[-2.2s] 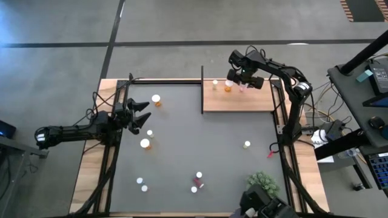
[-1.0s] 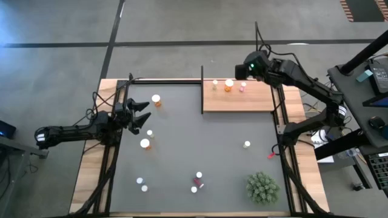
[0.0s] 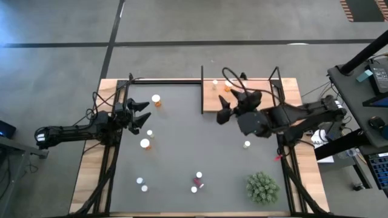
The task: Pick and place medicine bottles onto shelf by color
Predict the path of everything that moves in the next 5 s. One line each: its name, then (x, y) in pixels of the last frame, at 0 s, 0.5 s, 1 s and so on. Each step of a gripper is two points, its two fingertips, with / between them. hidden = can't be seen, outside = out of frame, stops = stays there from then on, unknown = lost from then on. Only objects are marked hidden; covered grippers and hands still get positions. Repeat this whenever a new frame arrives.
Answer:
robot's left gripper: (152, 105)/(154, 114) (151, 104)/(153, 113) (149, 102)/(148, 109) (167, 105)/(167, 109) (177, 133)/(178, 136) (146, 171)/(151, 175) (133, 175)/(141, 181) (136, 174)/(145, 180) (133, 176)/(141, 180) (133, 180)/(141, 182) (133, 183)/(141, 186)
robot's right gripper: (220, 96)/(230, 91) (204, 109)/(214, 101) (203, 111)/(212, 103) (214, 111)/(223, 104) (217, 115)/(225, 107) (218, 114)/(227, 106) (218, 114)/(227, 106) (219, 113)/(227, 105) stops

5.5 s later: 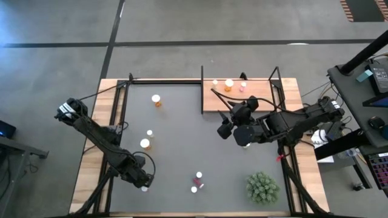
blue medicine bottle with white cap: hidden hidden hidden (192, 128) (204, 119) (213, 108) (214, 107) (214, 108) (217, 108) (227, 102) (237, 96)
robot's left gripper: (134, 183)/(141, 186) (137, 183)/(140, 185) (150, 171)/(153, 171) (177, 143)/(180, 143) (205, 121)/(207, 122) (211, 108)/(214, 109) (211, 109)/(213, 110) (211, 110)/(213, 111) (211, 110)/(214, 111) (211, 106)/(217, 110) (212, 101)/(218, 104)
robot's right gripper: (219, 111)/(227, 102) (220, 107)/(229, 98) (227, 95)/(235, 87) (234, 97)/(240, 88) (225, 114)/(225, 102) (220, 118)/(220, 107) (212, 115)/(213, 104) (212, 114)/(213, 106) (213, 113)/(213, 108) (221, 111)/(221, 107) (242, 97)/(243, 93)

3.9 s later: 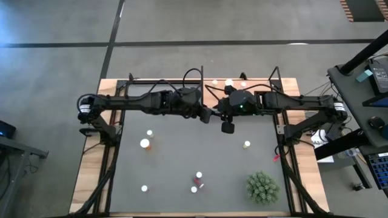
blue medicine bottle with white cap: (215, 109) (225, 103) (235, 97) (241, 92) (237, 89) (236, 81) (233, 84) (230, 89) stops
robot's left gripper: (211, 110)/(214, 111) (212, 108)/(217, 111) (211, 102)/(218, 105) (210, 92)/(217, 95) (208, 87)/(215, 93) (219, 83)/(226, 91) (225, 85)/(230, 94) (224, 85)/(230, 93) (225, 87)/(230, 92) (228, 89)/(230, 92) (228, 89)/(230, 93)
robot's right gripper: (213, 113)/(213, 108) (217, 113)/(218, 108) (238, 99)/(239, 95) (238, 97)/(240, 94) (232, 93)/(233, 91) (230, 84)/(231, 81) (227, 90)/(227, 87) (226, 94)/(226, 90) stops

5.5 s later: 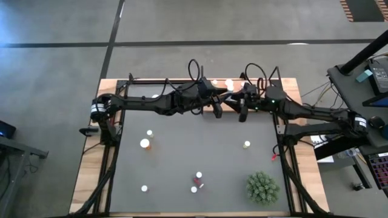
blue medicine bottle with white cap: (230, 91) (228, 97) (227, 105) (226, 111) (227, 110) stops
robot's left gripper: (228, 90)/(230, 92) (226, 97)/(227, 100) (228, 106)/(229, 109) (227, 107)/(228, 111) (227, 106)/(227, 109) (227, 106)/(227, 109) (228, 105)/(229, 108) stops
robot's right gripper: (223, 101)/(225, 96) (238, 105)/(239, 98) (233, 105)/(232, 97) (230, 109)/(230, 101) (232, 112)/(231, 104) (229, 110)/(229, 102) (228, 112)/(227, 104) stops

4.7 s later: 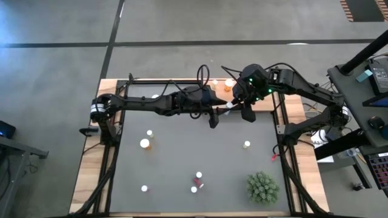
blue medicine bottle with white cap: (228, 108) (229, 108) (229, 107) (230, 106) (231, 105) (233, 99) (233, 97) (234, 93) (235, 91) stops
robot's left gripper: (227, 102)/(229, 108) (227, 102)/(229, 107) (227, 101)/(229, 106) (228, 101)/(229, 104) (229, 101)/(230, 104) (232, 94)/(233, 98) (231, 94)/(233, 97) (233, 90)/(234, 93) (233, 88)/(234, 91) (233, 87)/(234, 91) (233, 88)/(234, 94)
robot's right gripper: (230, 110)/(229, 106) (231, 110)/(230, 106) (232, 109)/(232, 105) (232, 109)/(232, 105) (238, 105)/(237, 100) (237, 98)/(237, 94) (241, 91)/(241, 87) (243, 98)/(243, 91) (235, 99)/(234, 90) (231, 97)/(231, 92) (226, 95)/(226, 90)

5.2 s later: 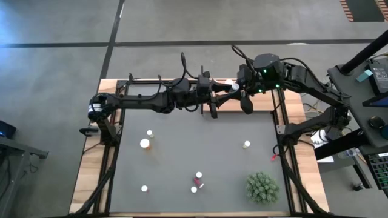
blue medicine bottle with white cap: (234, 89) (239, 86) (239, 82) (241, 76) (239, 69) (234, 65) (230, 65) (229, 68) (228, 68) (228, 71) (230, 75)
robot's left gripper: (233, 89)/(235, 96) (232, 90)/(234, 98) (231, 91)/(234, 98) (229, 84)/(232, 92) (222, 66)/(228, 74) (222, 64)/(229, 73) (223, 66)/(228, 73) (223, 66)/(228, 72) (224, 67)/(227, 71) (222, 65)/(225, 69) (225, 73)/(228, 77)
robot's right gripper: (225, 95)/(225, 91) (230, 94)/(230, 90) (229, 89)/(230, 86) (230, 84)/(231, 81) (229, 68)/(230, 66) (217, 70)/(218, 68) (217, 69)/(217, 67) (218, 72)/(219, 70) (226, 79)/(226, 74) (233, 89)/(233, 83) (242, 79)/(243, 69)

